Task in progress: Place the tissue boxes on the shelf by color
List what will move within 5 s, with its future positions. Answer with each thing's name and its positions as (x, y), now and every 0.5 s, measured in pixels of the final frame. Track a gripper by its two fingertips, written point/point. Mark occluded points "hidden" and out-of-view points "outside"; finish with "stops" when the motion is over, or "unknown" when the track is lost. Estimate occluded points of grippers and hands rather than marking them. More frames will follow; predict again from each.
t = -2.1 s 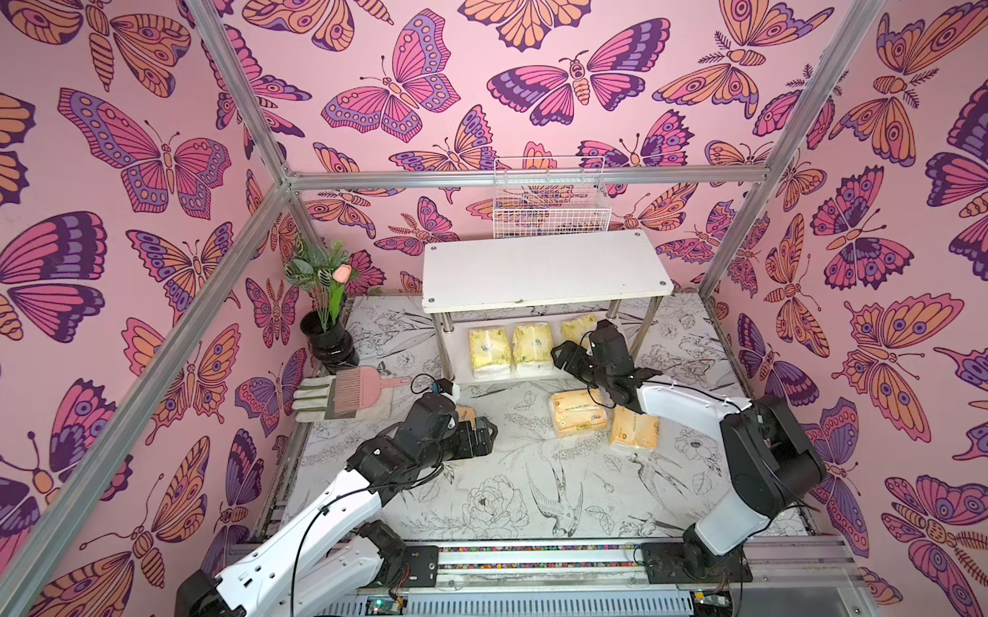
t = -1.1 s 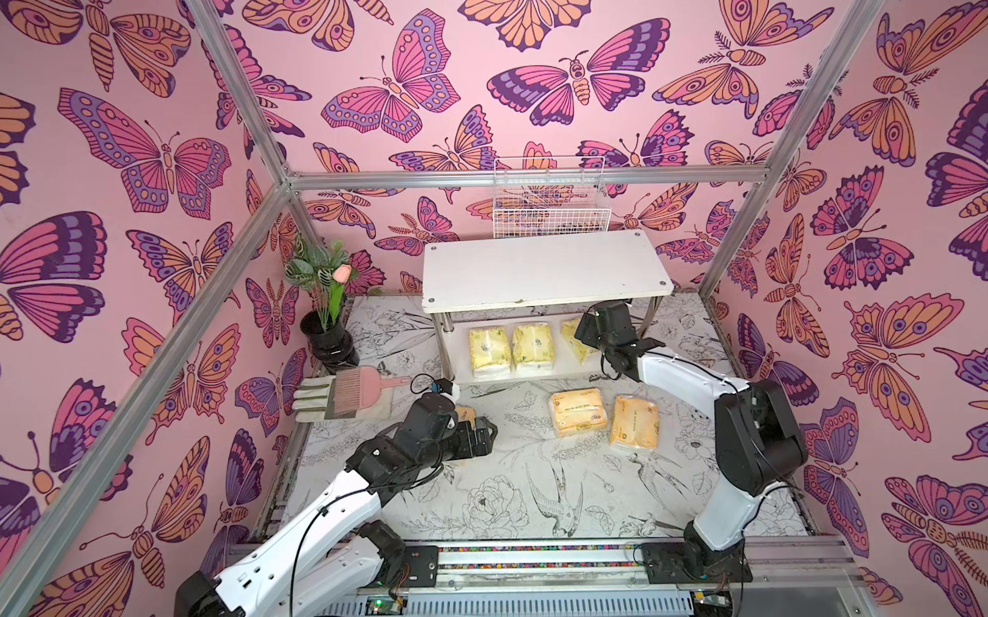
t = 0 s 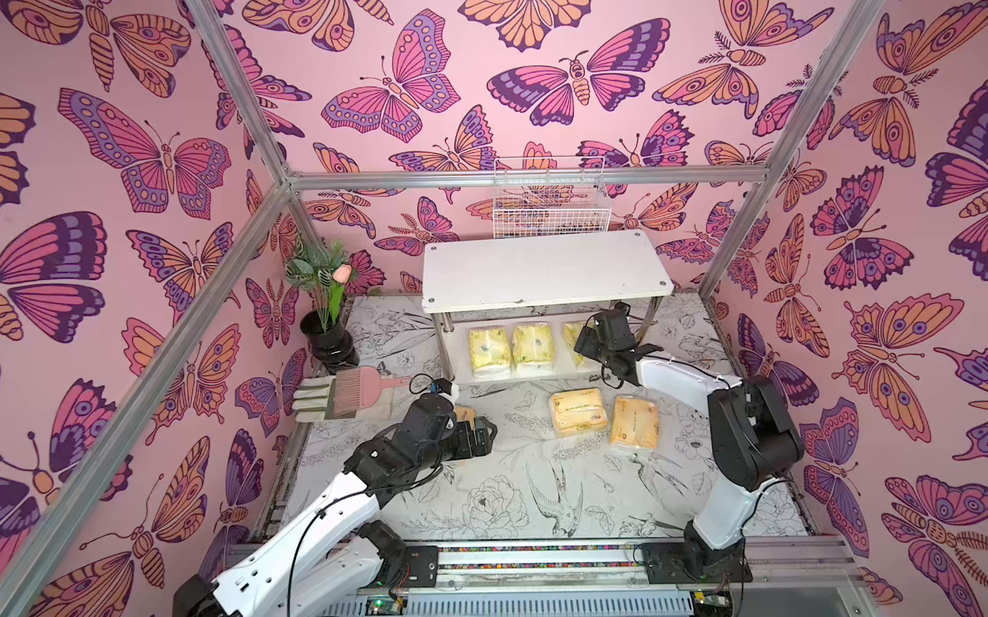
robot's left gripper: (459, 434)/(496, 429) (459, 434)/(496, 429) (459, 434)/(496, 429) (458, 434)/(495, 429) (436, 424)/(476, 416) (415, 422)/(456, 410) (416, 425)/(456, 414) (417, 428)/(457, 417) (417, 430)/(457, 419) (403, 430)/(442, 413) (413, 446)/(448, 425)
robot's right gripper: (580, 337)/(609, 349) (577, 338)/(605, 351) (575, 335)/(603, 348) (582, 335)/(612, 350) (580, 347)/(610, 360) (568, 369)/(595, 382) (561, 356)/(587, 370) (558, 355)/(584, 368) (555, 357)/(579, 370) (517, 410)/(541, 414) (487, 435)/(510, 440)

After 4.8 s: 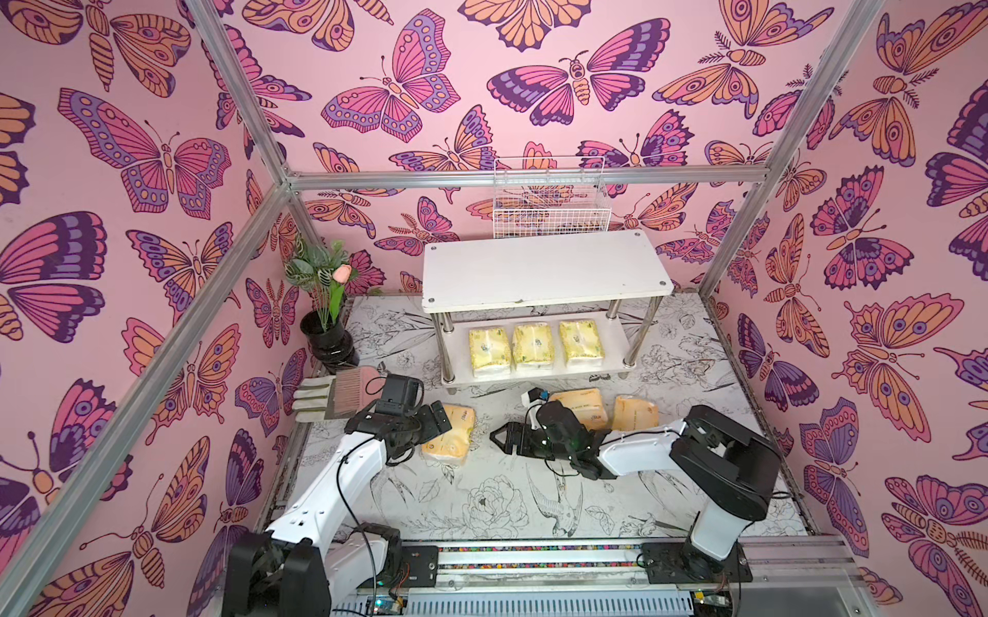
orange tissue pack: (449, 432) (451, 430) (465, 426) (465, 427) (468, 427) (477, 422) (490, 372) (497, 287) (483, 263) stops
robot's left gripper: (411, 439)/(447, 420) (426, 448)/(458, 428) (439, 443)/(471, 424) (445, 428)/(472, 406) (452, 423)/(477, 401) (445, 420)/(471, 398) (405, 371)/(443, 354) (397, 334)/(440, 320) (398, 338)/(440, 324) (400, 345)/(441, 331) (402, 348)/(443, 334)
robot's right gripper: (491, 436)/(515, 440) (482, 433)/(504, 438) (482, 432)/(503, 439) (472, 427)/(492, 434) (475, 433)/(482, 440) (488, 431)/(490, 433) (505, 395)/(507, 396) (510, 288)/(512, 290) (493, 268)/(501, 276) (518, 266)/(538, 275) (492, 284)/(512, 290)

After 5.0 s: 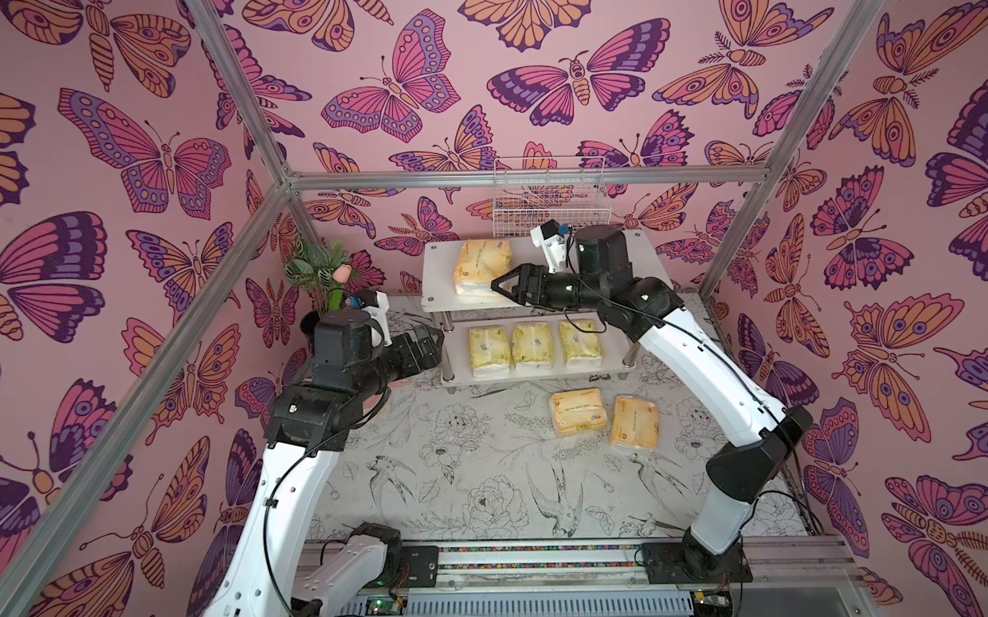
robot's left gripper: (402, 348)/(443, 334) (402, 352)/(443, 338) (403, 354)/(443, 340) (404, 356)/(444, 342) (405, 359)/(445, 344) (407, 360)/(446, 346) (447, 383)/(487, 380) (468, 428)/(510, 428) stops
robot's right gripper: (492, 284)/(512, 290) (476, 284)/(496, 292) (491, 273)/(515, 281) (493, 245)/(515, 256) (482, 237)/(499, 250) (487, 238)/(504, 251) (567, 301)/(588, 303) (590, 401)/(624, 403) (583, 399)/(615, 402) (573, 399)/(602, 402) (582, 394)/(612, 398)

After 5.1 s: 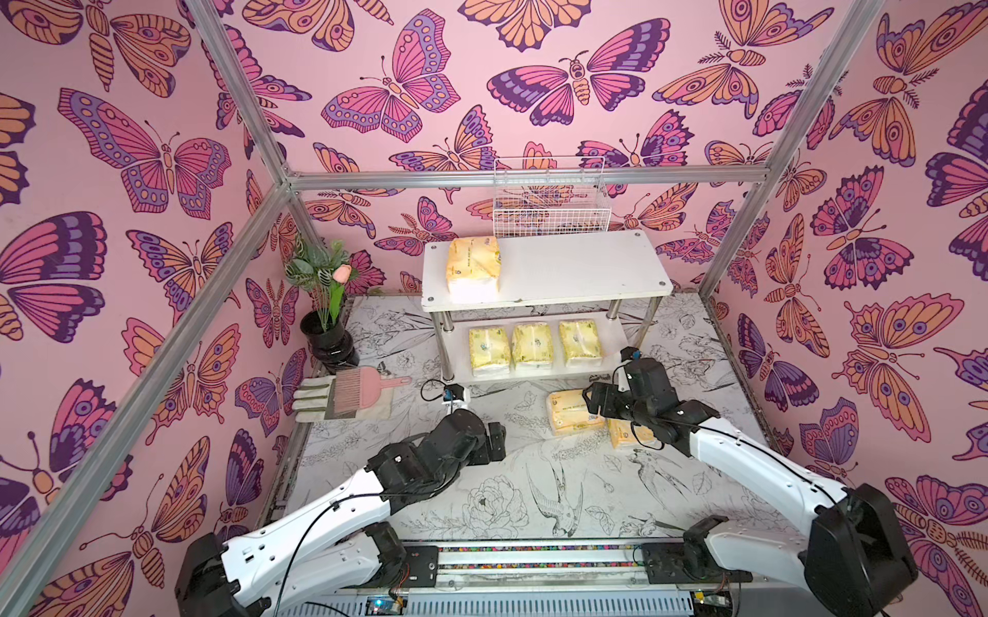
orange tissue pack: (574, 410) (574, 410) (569, 413) (533, 428) (513, 435) (515, 435) (511, 437) (508, 440) (528, 405) (549, 360) (563, 271)
robot's left gripper: (464, 434)/(505, 430) (463, 436)/(504, 432) (463, 437)/(504, 433) (462, 439)/(502, 434) (457, 449)/(494, 436) (475, 440)/(504, 420) (486, 437)/(511, 416) (489, 436)/(513, 416) (482, 408)/(510, 392) (442, 366)/(483, 360) (438, 353)/(483, 352)
robot's right gripper: (583, 393)/(614, 398) (575, 390)/(606, 394) (567, 399)/(597, 402) (528, 439)/(556, 437) (540, 418)/(567, 421) (524, 425)/(545, 430) (514, 434)/(530, 441) (508, 440)/(515, 447) (520, 430)/(522, 431) (557, 366)/(559, 367) (567, 272)/(569, 274)

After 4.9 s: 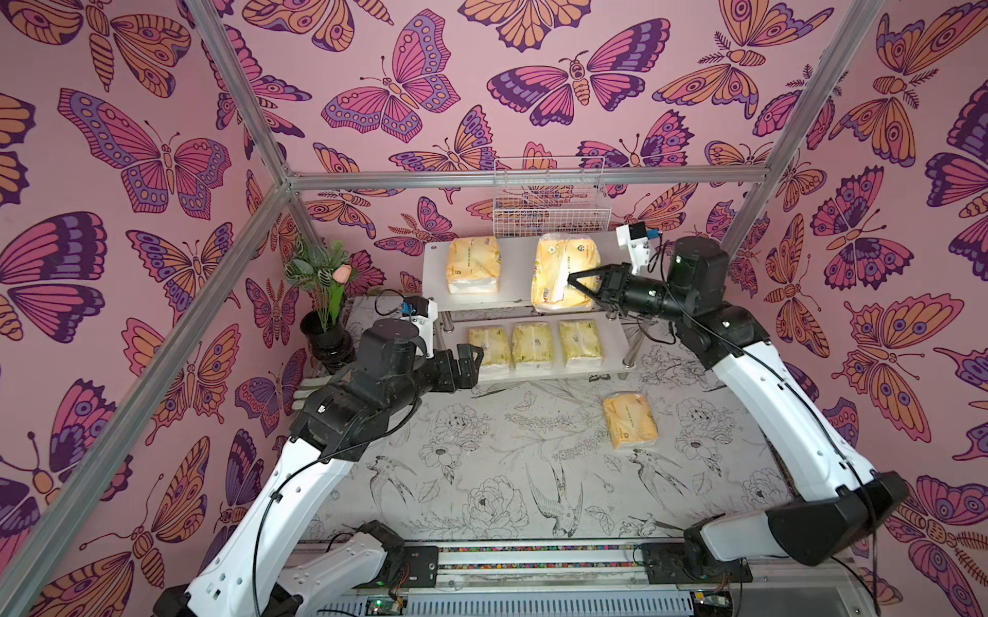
orange tissue pack: (567, 273) (542, 256) (554, 259) (554, 259) (548, 262) stops
robot's left gripper: (439, 353)/(483, 352) (437, 355)/(482, 354) (437, 355)/(482, 354) (437, 357)/(482, 356) (439, 362)/(483, 360) (439, 364)/(483, 363) (441, 364)/(484, 361) (441, 364)/(484, 361) (438, 372)/(481, 369) (459, 419)/(501, 420) (478, 439)/(518, 439)
robot's right gripper: (569, 278)/(571, 280) (547, 259)/(551, 264) (568, 248)/(588, 263) (562, 245)/(583, 258) (549, 238)/(567, 251) (550, 249)/(569, 261) (555, 258)/(574, 270) (548, 261)/(567, 273) (603, 280)/(627, 288) (638, 400)/(671, 414) (628, 403)/(658, 419)

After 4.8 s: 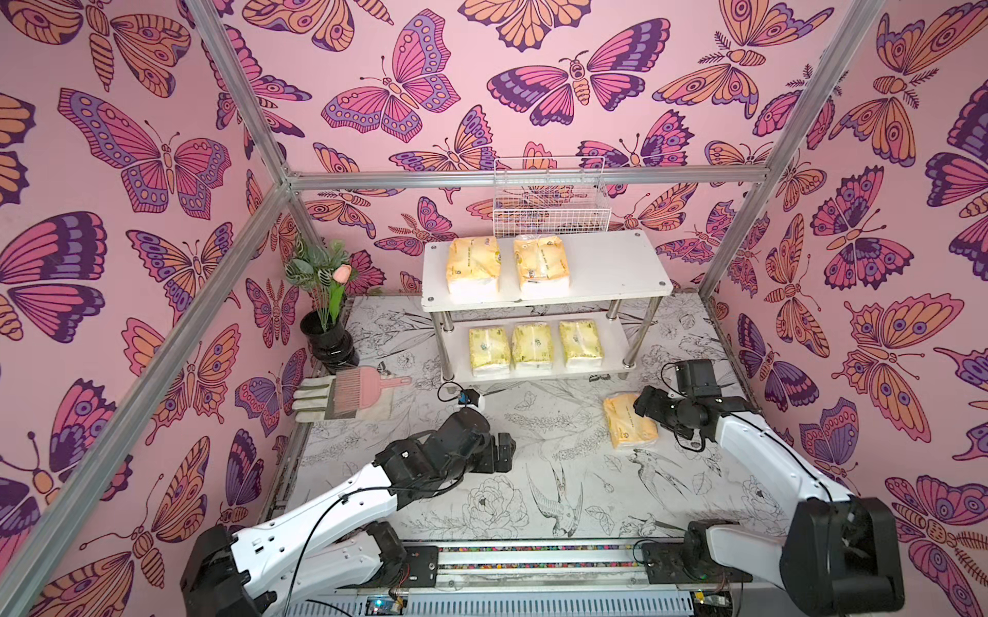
orange tissue pack: (630, 420) (623, 421) (591, 431) (563, 440) (563, 440) (561, 438) (563, 427) (579, 370) (594, 312) (610, 255) (627, 257)
robot's left gripper: (474, 443)/(515, 444) (480, 437)/(519, 437) (486, 438)/(525, 437) (510, 440)/(545, 434) (535, 441)/(564, 430) (545, 439)/(572, 427) (538, 432)/(566, 420) (484, 353)/(523, 350) (441, 364)/(485, 362) (443, 365)/(487, 363) (450, 365)/(493, 363)
robot's right gripper: (635, 404)/(666, 421) (618, 396)/(643, 412) (565, 422)/(589, 435) (580, 439)/(604, 453) (568, 444)/(587, 456) (557, 440)/(569, 454) (567, 437)/(569, 440) (600, 395)/(602, 397) (637, 275)/(639, 278) (614, 257)/(616, 264) (636, 248)/(649, 267)

